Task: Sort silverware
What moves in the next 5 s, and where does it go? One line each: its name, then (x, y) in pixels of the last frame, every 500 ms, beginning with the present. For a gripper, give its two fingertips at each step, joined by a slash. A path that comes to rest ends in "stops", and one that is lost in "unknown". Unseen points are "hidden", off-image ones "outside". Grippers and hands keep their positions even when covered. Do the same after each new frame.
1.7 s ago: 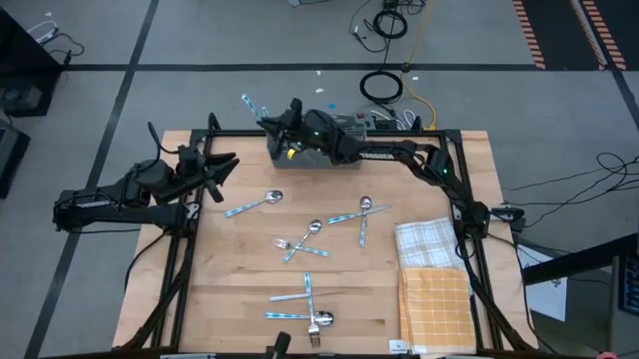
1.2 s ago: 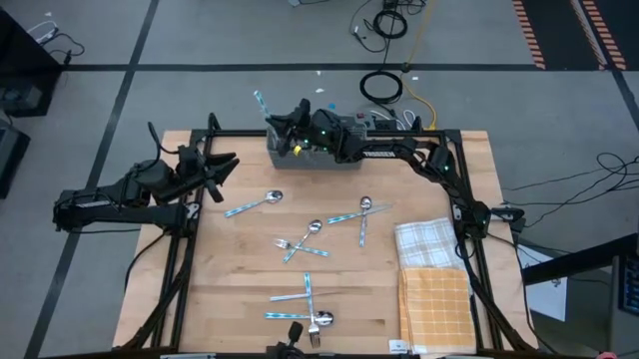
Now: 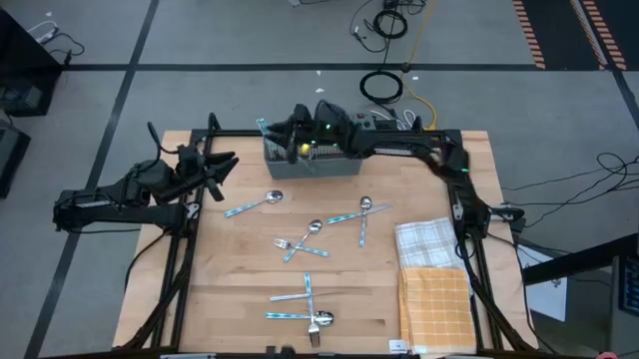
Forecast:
large blue-handled spoon: (256, 203) (256, 203) (256, 203) (256, 203) (256, 203) (260, 205) (281, 182) (309, 143) (326, 119) (329, 121) (331, 125)
robot's left gripper: (236, 154)/(239, 159) (243, 178)/(248, 182) (257, 191)/(261, 197) (260, 196)/(263, 202) (260, 195)/(264, 203) (267, 198)/(267, 199) (289, 186)/(289, 187) (301, 119)/(302, 120) (327, 116)/(328, 116) (330, 119)/(331, 120) (330, 123)/(332, 124)
robot's right gripper: (265, 132)/(267, 126) (321, 190)/(321, 181) (355, 203)/(354, 194) (375, 203)/(374, 193) (381, 204)/(380, 194) (382, 204)/(381, 194) (405, 194)/(404, 184) (437, 169)/(438, 159) stops

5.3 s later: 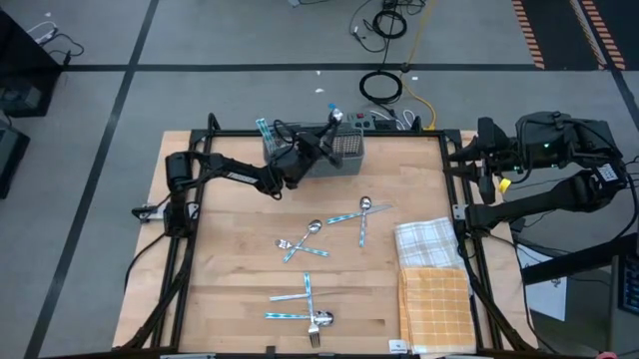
large blue-handled spoon: (332, 128) (344, 148) (343, 154) (342, 156) (342, 156) (342, 156) (342, 156) (345, 157) (354, 157) stops
robot's left gripper: (331, 124)/(337, 127) (333, 125)/(340, 131) (319, 105)/(327, 111) (254, 95)/(261, 104) (240, 101)/(246, 111) (241, 105)/(248, 115) (240, 104)/(247, 114) (237, 105)/(244, 115) (228, 103)/(234, 113) stops
robot's right gripper: (441, 171)/(442, 161) (441, 171)/(442, 161) (420, 177)/(422, 168) (370, 180)/(373, 172) (358, 162)/(362, 154) (376, 165)/(380, 158) (359, 159)/(363, 151) (368, 174)/(371, 166) (355, 156)/(359, 148) (367, 159)/(371, 151) (360, 150)/(363, 143)

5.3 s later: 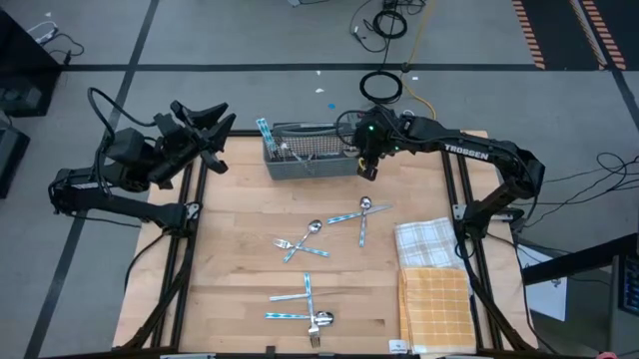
robot's left gripper: (227, 104)/(234, 114) (231, 107)/(238, 117) (231, 107)/(238, 117) (231, 107)/(238, 117) (231, 107)/(238, 117) (229, 106)/(236, 115) (235, 113)/(243, 123) stops
robot's right gripper: (355, 157)/(358, 149) (350, 161)/(353, 154) (352, 150)/(353, 148) (339, 143)/(340, 143) (320, 134)/(320, 132) (329, 130)/(331, 121) (382, 202)/(382, 194) (361, 215)/(367, 211) (362, 202)/(370, 200) (360, 204)/(368, 203) (359, 210)/(367, 209)

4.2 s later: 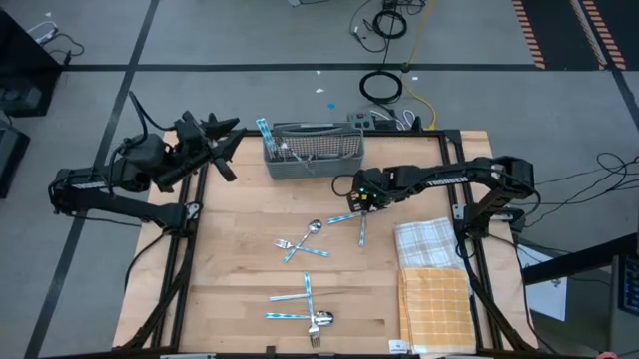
small blue-handled spoon: (363, 219) (363, 218) (363, 216) (360, 208) (344, 176) (328, 145) (321, 126) (329, 128) (330, 133) (329, 135) (316, 148)
blue-handled knife: (358, 213) (358, 213) (357, 213) (356, 213) (352, 214) (348, 216) stops
robot's right gripper: (361, 203)/(368, 202) (360, 208)/(368, 206) (356, 210)/(364, 209) (360, 208)/(361, 208) (351, 206)/(351, 206) (320, 150)/(320, 150) (313, 120)/(313, 120) (321, 121)/(321, 121) (329, 132)/(329, 132) (327, 137)/(328, 135) (325, 141)/(331, 131)

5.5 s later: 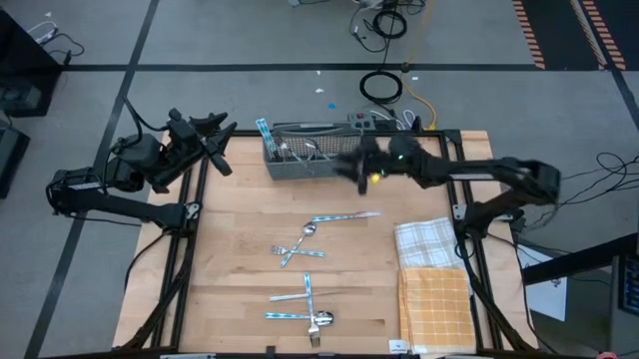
blue-handled knife: (345, 216) (345, 216) (345, 216) (346, 216) (346, 215) (320, 193) (283, 146) (271, 139) stops
robot's left gripper: (227, 114)/(236, 122) (227, 114)/(236, 122) (228, 115)/(237, 123) (229, 117)/(238, 126) (229, 118)/(238, 127) (229, 118)/(238, 127) (221, 115)/(230, 123) (218, 114)/(227, 123) (218, 116)/(227, 125) (218, 116)/(227, 125) (238, 143)/(243, 153)
robot's right gripper: (330, 167)/(332, 158) (349, 217)/(349, 207) (340, 225)/(339, 214) (339, 224)/(338, 214) (342, 218)/(342, 218) (328, 202)/(328, 202) (285, 130)/(285, 130) (263, 129)/(263, 129) (265, 133)/(266, 133) (265, 138)/(268, 134) (277, 127)/(281, 117)

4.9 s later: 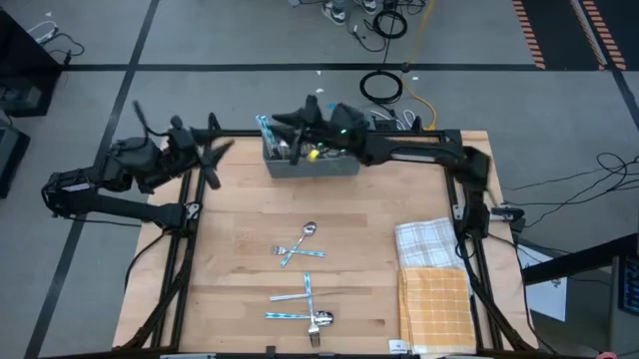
blue-handled knife: (303, 295) (303, 295) (303, 295) (303, 295) (303, 295) (303, 295) (308, 290) (303, 281) (317, 236) (283, 135) (308, 129)
large blue-handled fork: (312, 310) (312, 310) (312, 310) (312, 310) (312, 310) (312, 310) (313, 310) (311, 299) stops
robot's left gripper: (228, 130)/(235, 140) (276, 196)/(276, 207) (293, 255)/(287, 265) (309, 279)/(306, 289) (306, 285)/(305, 295) (298, 292)/(297, 302) (293, 297)/(293, 303) (292, 288)/(292, 290) (311, 252)/(312, 253) (287, 126)/(286, 126) (311, 128)/(309, 128)
robot's right gripper: (268, 125)/(272, 116) (349, 132)/(354, 119) (394, 156)/(398, 143) (416, 158)/(419, 145) (426, 161)/(429, 148) (427, 165)/(429, 152) (428, 167)/(430, 154) (435, 166)/(436, 153) (437, 166)/(438, 154) (439, 164)/(440, 151) (437, 157)/(439, 146)

